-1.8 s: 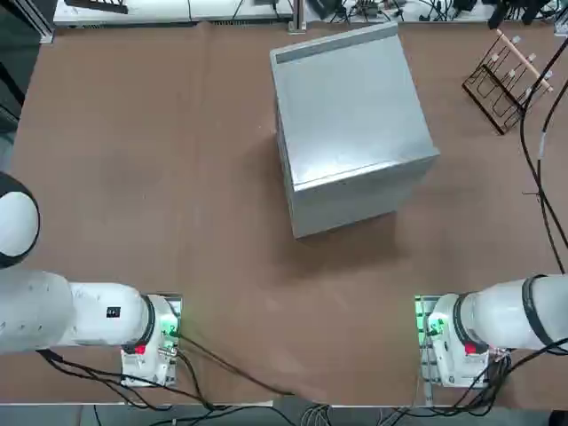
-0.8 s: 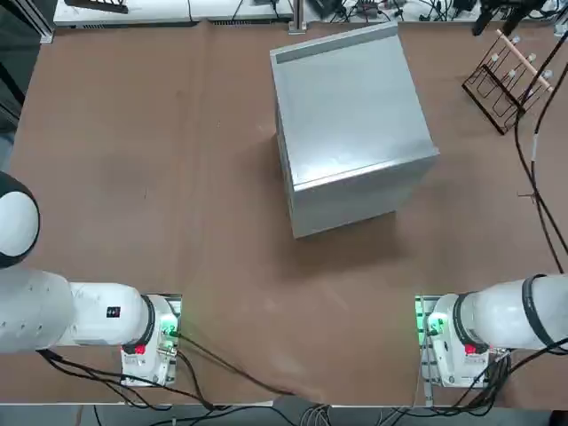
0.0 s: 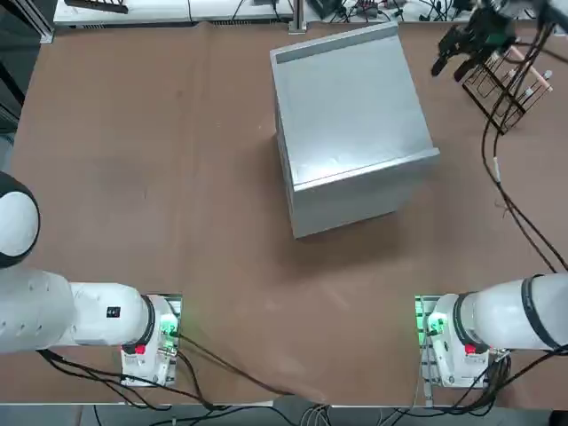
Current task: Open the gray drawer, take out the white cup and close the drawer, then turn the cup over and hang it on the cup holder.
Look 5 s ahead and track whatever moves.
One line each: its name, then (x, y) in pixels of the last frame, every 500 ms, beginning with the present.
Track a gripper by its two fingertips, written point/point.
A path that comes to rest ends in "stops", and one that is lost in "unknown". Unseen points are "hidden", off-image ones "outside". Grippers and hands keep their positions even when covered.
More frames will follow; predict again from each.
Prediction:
wooden drawer with gray front: hidden hidden hidden hidden (396, 115) (407, 114) (430, 110) (443, 107) stops
right gripper: (434, 74)/(456, 79) (414, 84)/(428, 98) (414, 84)/(427, 100) (421, 88)/(433, 103) (428, 91)/(440, 105) (444, 91)/(454, 105) (468, 90)/(477, 103) (484, 89)/(493, 99) (500, 65)/(513, 64) (477, 35)/(501, 29) (438, 64)/(459, 59)

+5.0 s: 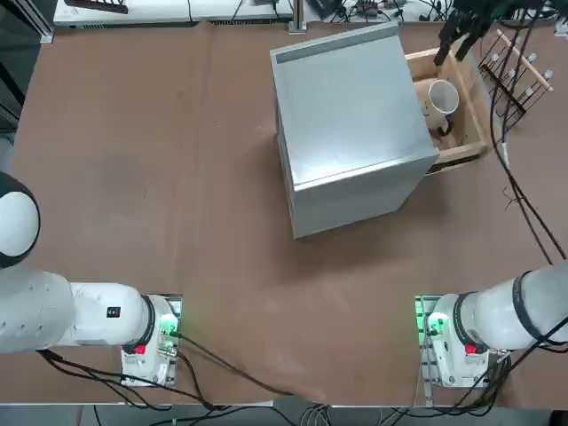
white cup with black handle: (439, 106) (439, 106) (439, 103) (438, 100) (463, 89) (513, 69) (535, 71) (526, 97) (518, 123) (506, 141) (501, 147)
right gripper: (438, 64)/(459, 59) (423, 98)/(443, 93) (423, 97)/(438, 92) (423, 96)/(434, 90) (451, 87)/(459, 81) (507, 68)/(514, 64) (531, 70)/(538, 68) (524, 92)/(530, 91) (517, 115)/(522, 114) (503, 132)/(509, 132) (498, 138)/(504, 138)

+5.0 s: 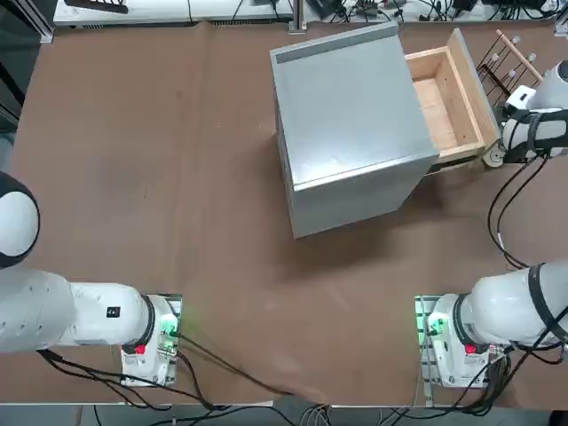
wooden drawer with gray front: (444, 106) (443, 106) (442, 107) (438, 108) (432, 109) (415, 112) (397, 115) hidden hidden hidden hidden
right gripper: (498, 138)/(504, 138) (504, 130)/(515, 136) (505, 121)/(518, 130) (488, 106)/(495, 112) (472, 94)/(476, 97) (454, 95)/(457, 97) (432, 97)/(436, 99) (416, 100)/(420, 103) (414, 98)/(418, 100) (412, 72)/(415, 75) (443, 56)/(456, 53)

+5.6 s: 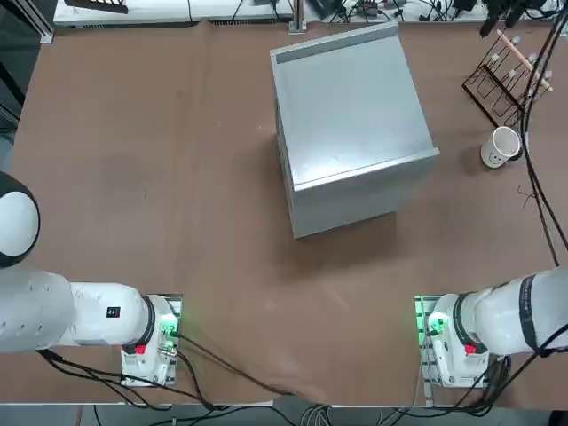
right gripper: (482, 35)/(508, 27) (500, 28)/(529, 21) (539, 42)/(559, 38) outside (564, 113)/(566, 132) (554, 120)/(551, 143) (539, 133)/(537, 157) (519, 136)/(517, 159) (516, 136)/(511, 160) (515, 140)/(509, 163) (509, 151)/(506, 157)

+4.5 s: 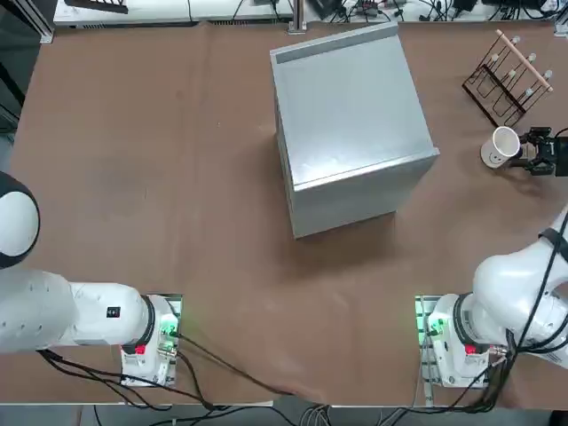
white cup with black handle: (501, 147) (498, 145) (500, 143) (544, 148) (566, 127) (564, 89) hidden hidden hidden hidden hidden
right gripper: (515, 140)/(509, 163) (509, 151)/(506, 157) (511, 150)/(509, 156) (557, 154)/(555, 160) outside outside outside outside outside outside (524, 66)/(529, 69)

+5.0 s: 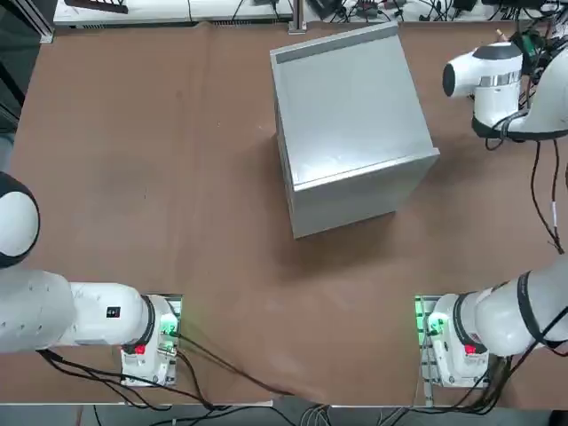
right gripper: (524, 66)/(529, 69) (514, 75)/(519, 78) (504, 84)/(510, 88) (500, 90)/(505, 93) (496, 89)/(505, 94) (490, 87)/(504, 94) (488, 86)/(504, 93) (488, 78)/(507, 85) (515, 56)/(530, 64) (535, 73)/(543, 79) (524, 62)/(556, 51)

